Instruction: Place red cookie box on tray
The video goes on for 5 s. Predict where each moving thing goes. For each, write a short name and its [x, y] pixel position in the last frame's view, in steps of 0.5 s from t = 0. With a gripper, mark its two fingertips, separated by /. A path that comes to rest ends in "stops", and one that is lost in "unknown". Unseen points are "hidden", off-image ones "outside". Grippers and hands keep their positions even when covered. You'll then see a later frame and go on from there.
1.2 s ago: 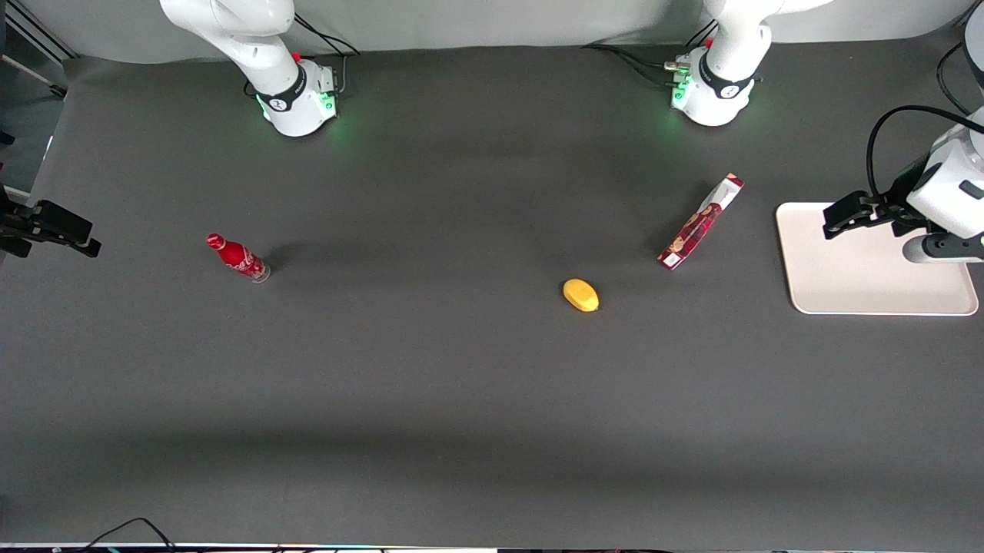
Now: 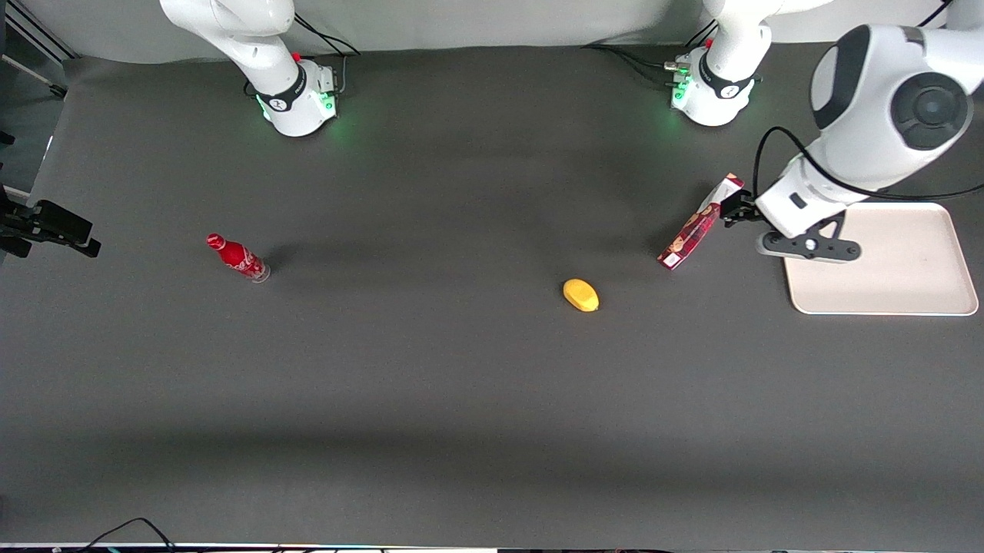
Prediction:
red cookie box: [701, 223] [701, 223] [701, 223] [701, 223] [701, 223] [701, 223] [700, 224] [712, 221] [757, 210] [863, 197] [938, 192]
gripper: [729, 222]/[782, 228] [710, 213]/[756, 225] [693, 212]/[734, 224] [679, 219]/[718, 232] [677, 218]/[714, 232] [688, 225]/[699, 229] [692, 227]/[696, 229] [701, 231]/[704, 232] [737, 220]/[740, 222] [861, 210]/[866, 210] [977, 202]/[981, 203]

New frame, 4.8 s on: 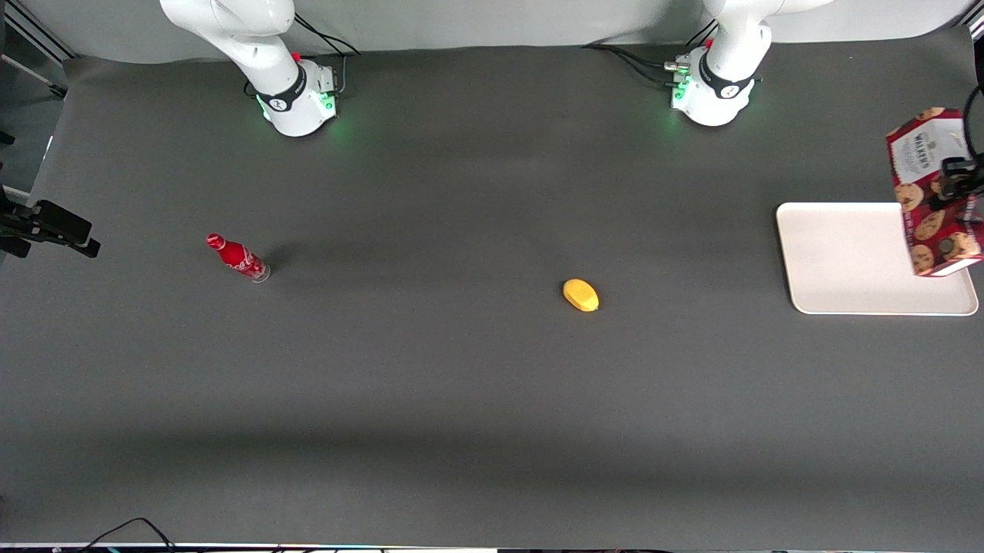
red cookie box: [938, 192] hidden [982, 200] [976, 233] [969, 251] [963, 253] stops
gripper: [933, 204]/[937, 205] outside outside outside [972, 260]/[975, 260] [966, 259]/[971, 260] [955, 260]/outside [975, 274]/outside outside [919, 243]/[981, 239] [811, 235]/[871, 231]

